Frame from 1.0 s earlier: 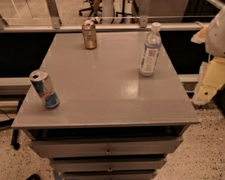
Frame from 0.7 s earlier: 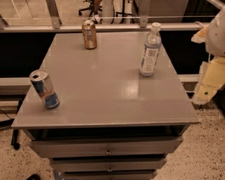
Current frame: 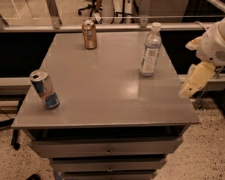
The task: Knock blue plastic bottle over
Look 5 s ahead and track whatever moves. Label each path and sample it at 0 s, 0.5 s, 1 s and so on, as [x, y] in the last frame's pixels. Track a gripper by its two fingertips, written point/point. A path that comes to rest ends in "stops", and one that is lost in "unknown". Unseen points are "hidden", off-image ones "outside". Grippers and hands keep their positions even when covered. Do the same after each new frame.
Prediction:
clear plastic bottle with blue-white label: [150, 51] [150, 51] [150, 51] [150, 51] [149, 50] [147, 53] [140, 63] [134, 73] [129, 83] [126, 85] [126, 85]
robot gripper: [182, 95]/[187, 46] [169, 83]/[179, 44] [156, 70]/[172, 42] [151, 65]/[162, 42] [145, 59]/[153, 41] [141, 59]/[143, 45] [137, 71]/[134, 56] [134, 83]/[126, 68] [131, 94]/[119, 77] [130, 97]/[115, 77] [134, 101]/[109, 72]

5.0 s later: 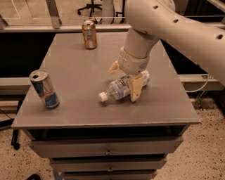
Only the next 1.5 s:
robot gripper: [134, 101]/[109, 72] [148, 92]/[129, 60] [162, 84]/[148, 48] [172, 78]/[161, 40]

